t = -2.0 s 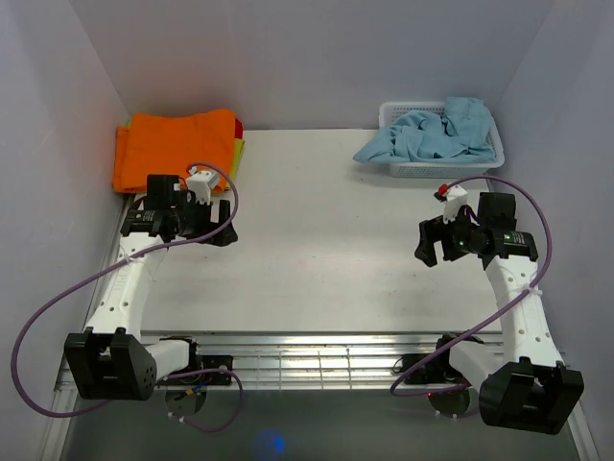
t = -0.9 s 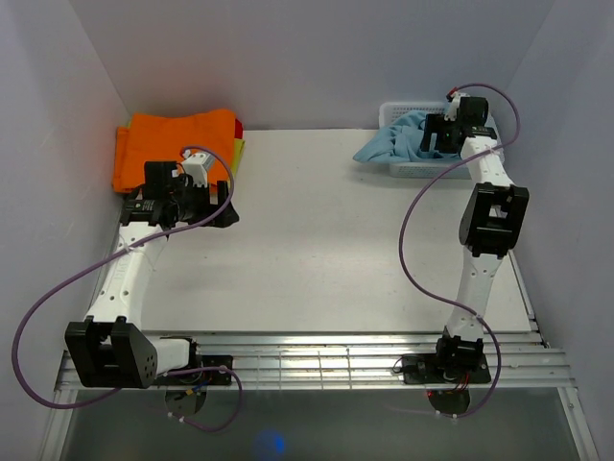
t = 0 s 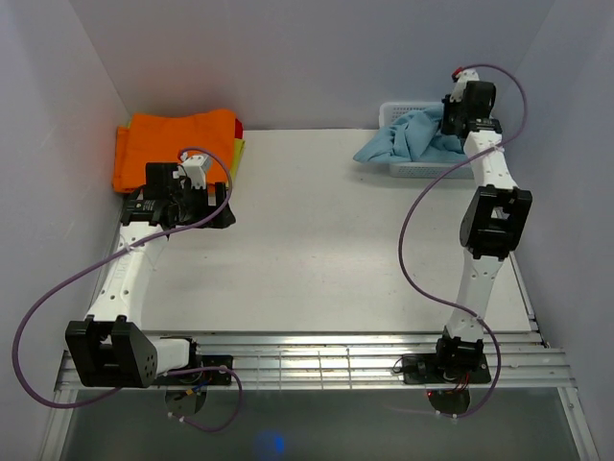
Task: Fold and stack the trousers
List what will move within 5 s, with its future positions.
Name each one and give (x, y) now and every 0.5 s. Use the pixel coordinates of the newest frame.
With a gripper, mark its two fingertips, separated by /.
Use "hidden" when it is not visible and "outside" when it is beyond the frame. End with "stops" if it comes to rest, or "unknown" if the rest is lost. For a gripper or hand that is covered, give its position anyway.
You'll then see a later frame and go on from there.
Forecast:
light blue trousers: (430, 135) (452, 99) (475, 103) (412, 203) (374, 237) (371, 239) (371, 239) (370, 238) (344, 251) (341, 259) (342, 260)
white plastic basket: (441, 140) (440, 142) (428, 159) (426, 159) (426, 159) (426, 159) (426, 159) (437, 153) (439, 150) (438, 151) (443, 147)
robot's left gripper: (206, 218)/(234, 219) (206, 214)/(234, 214) (206, 206)/(235, 207) (212, 191)/(239, 196) (243, 170)/(266, 175) (332, 179)/(351, 190) (335, 184)/(351, 194) (348, 182)/(348, 182) (294, 161)/(294, 161) (274, 201)/(283, 204) (268, 162)/(288, 175)
robot's right gripper: (442, 124)/(444, 124) (504, 10)/(508, 10) outside (417, 82)/(421, 81) (399, 164)/(430, 152) (444, 206)/(473, 198) (438, 197)/(460, 178) (439, 189)/(441, 188) (439, 187)/(442, 185) (439, 188)/(459, 172) (435, 211)/(453, 193)

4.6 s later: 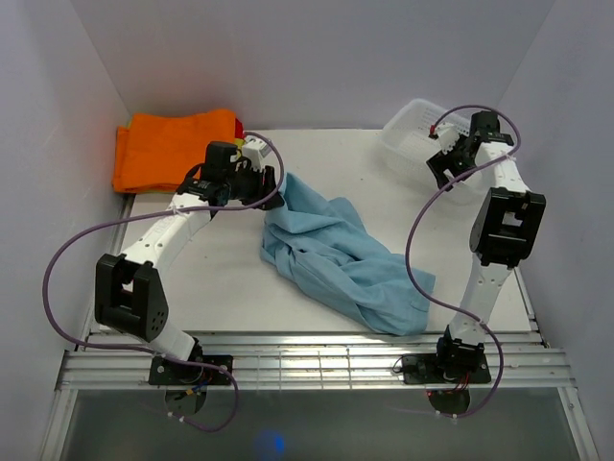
light blue trousers: (342, 260) (342, 260) (342, 260) (341, 261) (340, 258) (334, 247) (332, 259) (332, 259) (332, 259) (335, 260) (346, 257)
white plastic basket: (438, 151) (443, 146) (448, 141) stops
robot's left gripper: (272, 198)/(284, 202) (270, 161)/(289, 174) (279, 163)/(296, 173) (276, 158)/(295, 169) (301, 175)/(314, 191) (279, 212)/(279, 212) (228, 235)/(228, 235) (196, 233)/(220, 249) (214, 194)/(229, 206) (222, 215)/(238, 227) (224, 219)/(230, 223)
robot's right gripper: (440, 187)/(461, 171) (432, 219)/(449, 202) (442, 222)/(448, 218) (458, 184)/(478, 174) (423, 252)/(438, 236) (425, 266)/(425, 266) (462, 244)/(462, 244) (465, 274)/(480, 245) (460, 222)/(472, 202) (423, 222)/(432, 201) (421, 220)/(422, 220)

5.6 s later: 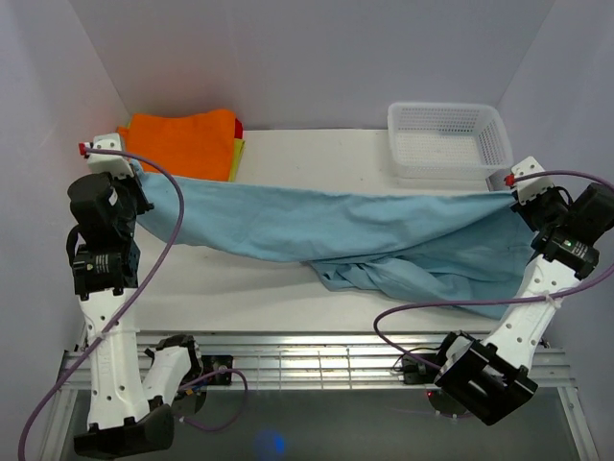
light blue trousers: (363, 237) (366, 217) (378, 218) (382, 220) (382, 220) (381, 219) (380, 218) (381, 219) (378, 221) (375, 219) (370, 217)
robot's left gripper: (134, 179)/(134, 179) (156, 147)/(156, 147) (215, 138)/(226, 137) (250, 175)/(266, 197) (305, 246)/(304, 271) (308, 249)/(308, 249) (309, 223)/(309, 223) (390, 227)/(390, 254) (283, 216)/(300, 236) (288, 268)/(304, 264) (323, 260)/(331, 255)
robot's right gripper: (527, 195)/(528, 194) (538, 180)/(539, 180) (506, 180)/(507, 180) (494, 195)/(523, 178) (465, 262)/(476, 256) (473, 261)/(478, 259) stops

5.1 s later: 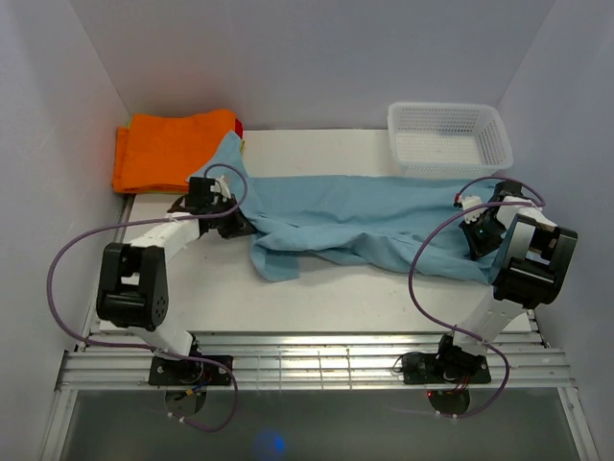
light blue trousers: (369, 217) (365, 221) (365, 223) (365, 225) (364, 225) (350, 231) (342, 240) stops
robot's left gripper: (257, 231)/(257, 231) (280, 240)/(300, 249) (206, 231)/(230, 244) (204, 247)/(226, 250) (215, 254)/(218, 254) (150, 263)/(150, 263) (130, 299)/(137, 298) (113, 249)/(140, 252) (150, 267)/(172, 269) (155, 279)/(169, 278) (145, 234)/(166, 239)
robot's right gripper: (475, 259)/(475, 258) (472, 259)/(473, 259) (472, 253)/(473, 253) (455, 261)/(459, 255) (449, 282)/(449, 281) (449, 285)/(453, 271) (456, 273)/(468, 243) (468, 283)/(474, 276) (474, 321)/(475, 320) (491, 285)/(492, 281) (446, 288)/(448, 271)

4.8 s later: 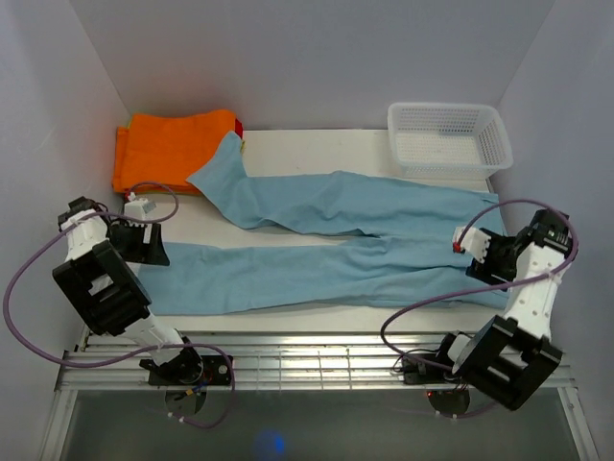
robot's left gripper: (149, 259)/(169, 261) (154, 236)/(174, 240) (176, 231)/(194, 237) (197, 242)/(208, 252) (198, 245)/(198, 245) (186, 229)/(201, 239) (305, 238)/(309, 261) (368, 296)/(368, 311) (377, 316)/(377, 316) (374, 336)/(373, 350) (289, 170)/(303, 178)
robot's right gripper: (483, 279)/(490, 255) (439, 304)/(438, 289) (439, 303)/(439, 303) (443, 291)/(443, 291) (440, 295)/(440, 295) (439, 309)/(432, 279) (423, 244)/(435, 223) (412, 244)/(426, 237) (415, 249)/(430, 246) (415, 250)/(430, 247) (423, 232)/(439, 225)

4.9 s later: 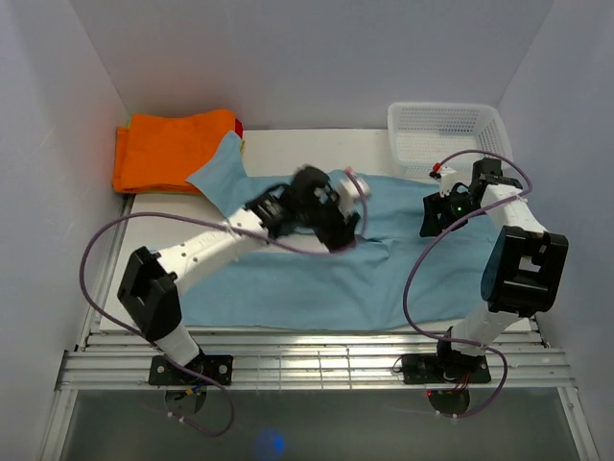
light blue trousers: (340, 251) (340, 251) (340, 251) (340, 251) (338, 251) (326, 250) (323, 257) stops
robot's left gripper: (347, 234)/(356, 249) (182, 133)/(202, 132) (202, 168)/(218, 166) (212, 169)/(216, 168) (206, 154)/(206, 154) (156, 205)/(156, 205) (145, 226)/(145, 226) (128, 234)/(151, 226) (144, 255)/(164, 269) (136, 227)/(155, 235) (141, 196)/(159, 190)
robot's right gripper: (421, 234)/(436, 228) (424, 236)/(440, 229) (424, 238)/(441, 231) (425, 239)/(441, 232) (429, 252)/(444, 245) (438, 258)/(452, 251) (437, 261)/(450, 251) (454, 254)/(472, 238) (495, 305)/(505, 280) (500, 278)/(507, 254) (488, 222)/(503, 209)

